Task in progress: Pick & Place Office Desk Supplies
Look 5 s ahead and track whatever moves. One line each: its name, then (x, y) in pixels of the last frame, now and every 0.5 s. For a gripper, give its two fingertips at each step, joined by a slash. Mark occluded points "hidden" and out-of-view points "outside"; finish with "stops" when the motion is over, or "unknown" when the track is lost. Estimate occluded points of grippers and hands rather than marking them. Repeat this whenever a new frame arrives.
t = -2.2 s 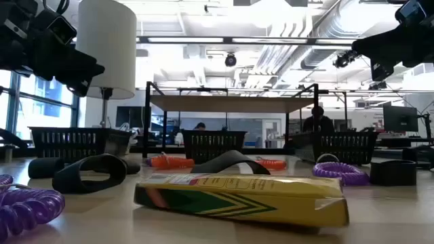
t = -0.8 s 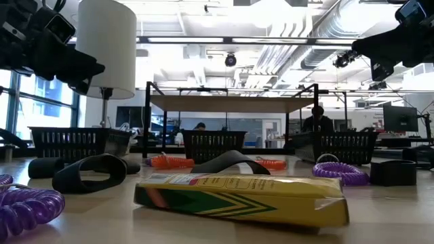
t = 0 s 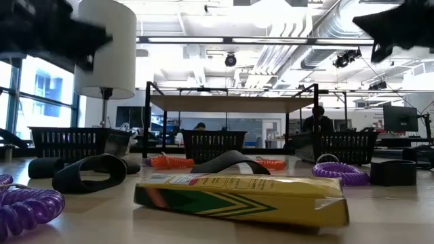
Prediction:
purple coil bracelet: (340, 174) (340, 174) (340, 174) (340, 174) (340, 174) (340, 174) (341, 174) (343, 175) (338, 134) (331, 71) (332, 89)
robot's left gripper: (111, 30)/(105, 23) outside (145, 4)/outside (145, 10)/(141, 4) (130, 0)/outside (132, 4)/outside (133, 2)/outside (133, 2)/outside (136, 3)/outside stops
robot's right gripper: (353, 16)/(353, 16) outside outside (331, 60)/(331, 60) (324, 117)/(315, 123) (321, 111)/(302, 113) (327, 164)/(305, 157) (328, 185)/(310, 176) (312, 152)/(311, 152) (330, 70)/(330, 70) (337, 87)/(337, 87)

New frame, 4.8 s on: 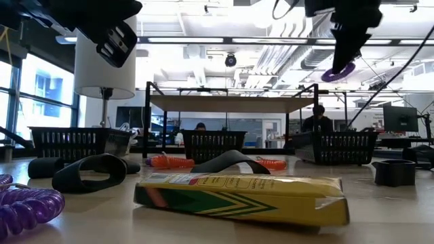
purple coil bracelet: (338, 72) (323, 114) (317, 128) hidden hidden hidden hidden hidden hidden hidden hidden
robot's left gripper: (137, 4)/outside (136, 4)/outside (138, 5)/outside (138, 8)/(134, 2) (138, 11)/(134, 6) (134, 17)/(130, 11) outside outside outside (138, 0)/outside (138, 0)/outside
robot's right gripper: (335, 73)/(335, 73) (325, 113)/(325, 113) (317, 129)/(318, 128) (315, 129)/(318, 127) (363, 105)/(369, 105) (422, 92)/(425, 92) outside outside outside outside outside

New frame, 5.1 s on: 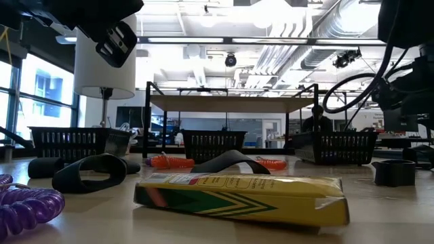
black rubber band: hidden hidden hidden (303, 42) (250, 13) (233, 14) (227, 15) (221, 17) (215, 23) stops
robot's left gripper: (138, 0)/outside (159, 16)/(156, 11) (177, 34)/(175, 30) (208, 2)/outside (217, 5)/outside (217, 6)/outside (218, 14)/outside (218, 18)/outside (219, 20)/outside (219, 24)/outside (220, 30)/(215, 5)
robot's right gripper: outside outside (373, 123)/(373, 123) (295, 34)/(295, 34) (244, 22)/(244, 22) (228, 25)/(228, 25) (217, 24)/(217, 24) (214, 27)/(214, 27) (212, 33)/(212, 33) stops

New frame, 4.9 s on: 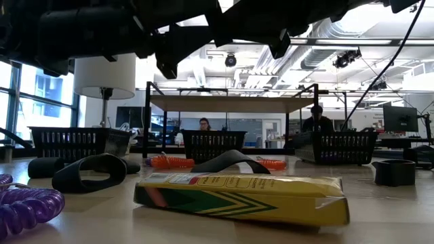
black rubber band: (218, 22) (219, 27) (221, 31) (219, 30) (194, 44) (153, 67) (113, 91) (91, 106) (83, 116) (80, 122) (82, 123)
robot's left gripper: (220, 29)/(215, 4) (220, 30)/(215, 5) (220, 28)/(216, 9) (218, 21)/(218, 20) (210, 24)/(209, 23) (147, 37)/(147, 37) (128, 72)/(128, 72) (91, 102)/(91, 102) (85, 114)/(85, 114) (90, 118)/(93, 118) (93, 117)/(96, 117)
robot's right gripper: (212, 31)/(212, 31) (214, 36)/(214, 36) (216, 42)/(216, 42) (215, 40)/(215, 40) (221, 18)/(221, 38) (224, 18)/(223, 40) (225, 23)/(225, 45) (226, 25)/(225, 46) (229, 29)/(227, 51) stops

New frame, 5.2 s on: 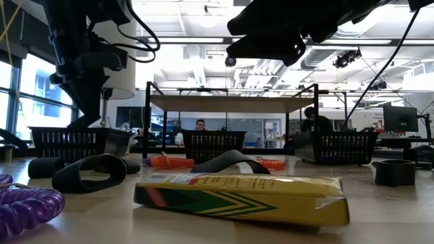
robot's left gripper: (93, 119)/(96, 119) (84, 125)/(86, 125) (82, 125)/(88, 125) (87, 116)/(94, 113) (62, 85)/(48, 76) outside outside outside outside outside outside

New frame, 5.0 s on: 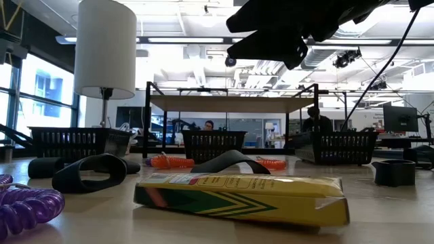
blue coil bracelet: hidden hidden hidden hidden hidden hidden hidden hidden hidden (267, 79) (320, 107)
robot's right gripper: (230, 29)/(229, 53) (230, 29)/(229, 53) (231, 26)/(230, 52) outside outside outside outside outside outside (275, 76)/(275, 77) (324, 103)/(324, 103)

